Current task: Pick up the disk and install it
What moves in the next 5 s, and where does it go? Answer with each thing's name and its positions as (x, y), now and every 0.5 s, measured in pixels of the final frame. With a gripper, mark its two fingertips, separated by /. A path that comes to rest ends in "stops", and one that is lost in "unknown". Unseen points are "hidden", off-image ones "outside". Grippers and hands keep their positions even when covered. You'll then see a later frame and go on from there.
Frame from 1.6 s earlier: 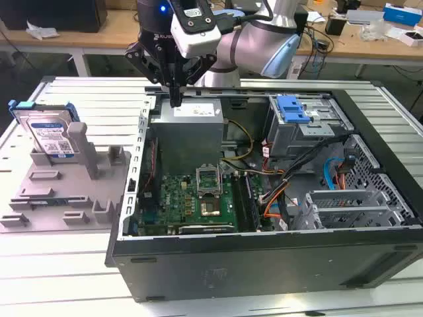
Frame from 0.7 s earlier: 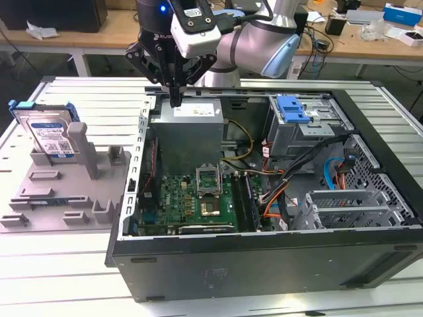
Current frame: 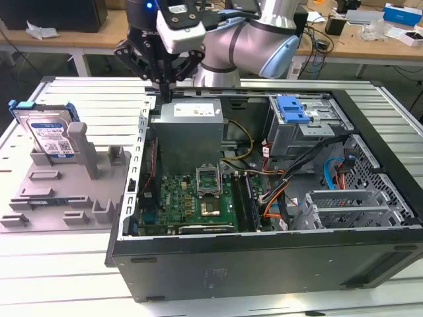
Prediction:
gripper: (178, 115)/(178, 115) (158, 112)/(158, 112) (140, 111)/(139, 111) (126, 111)/(126, 111) (108, 110)/(108, 110) (95, 109)/(95, 109) (82, 108)/(81, 108) (70, 106)/(69, 106) (59, 104)/(58, 104) stops

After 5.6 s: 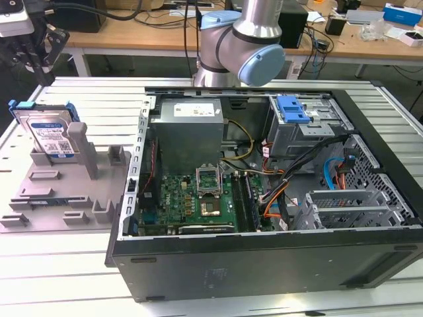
gripper: (57, 104)/(56, 104) (56, 104)/(56, 104) (56, 104)/(55, 104) (55, 105)/(54, 105) (54, 106)/(54, 106) (54, 107)/(53, 108) (60, 105)/(49, 111) (66, 103)/(47, 113) (65, 103)/(48, 114) (65, 104)/(50, 116) (67, 104)/(54, 117)

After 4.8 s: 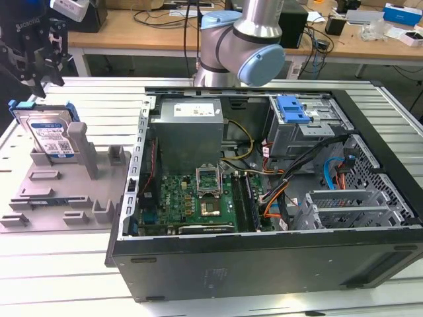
gripper: (66, 104)/(52, 117) (68, 105)/(56, 118) (68, 105)/(58, 118) (67, 105)/(59, 119) (66, 106)/(61, 119) (67, 105)/(62, 118) (63, 102)/(58, 115) (55, 103)/(50, 116) (47, 105)/(41, 118) (41, 107)/(36, 120) (41, 110)/(35, 123)

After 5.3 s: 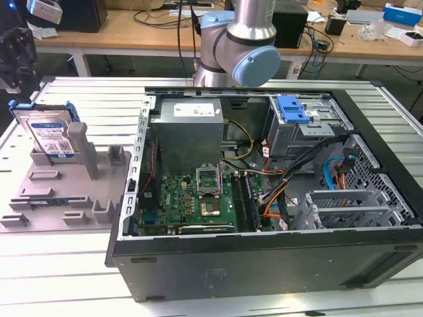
gripper: (41, 111)/(35, 124) (41, 114)/(35, 127) (41, 115)/(35, 128) (41, 117)/(35, 130) (42, 119)/(36, 133) (42, 121)/(37, 134) (42, 123)/(36, 136) (42, 124)/(37, 137) (43, 126)/(38, 139) (44, 128)/(39, 141) (44, 129)/(39, 142)

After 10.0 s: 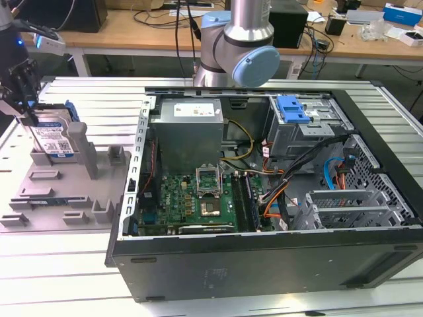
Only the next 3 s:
hard disk in blue caddy: (50, 132) (50, 132) (49, 128) (46, 120) (42, 112) (39, 104) (36, 96)
gripper: (45, 135)/(41, 144) (45, 135)/(41, 144) (43, 131)/(39, 140) (38, 124)/(35, 133) (34, 115)/(30, 124) (30, 107)/(25, 116) (25, 98)/(20, 107)

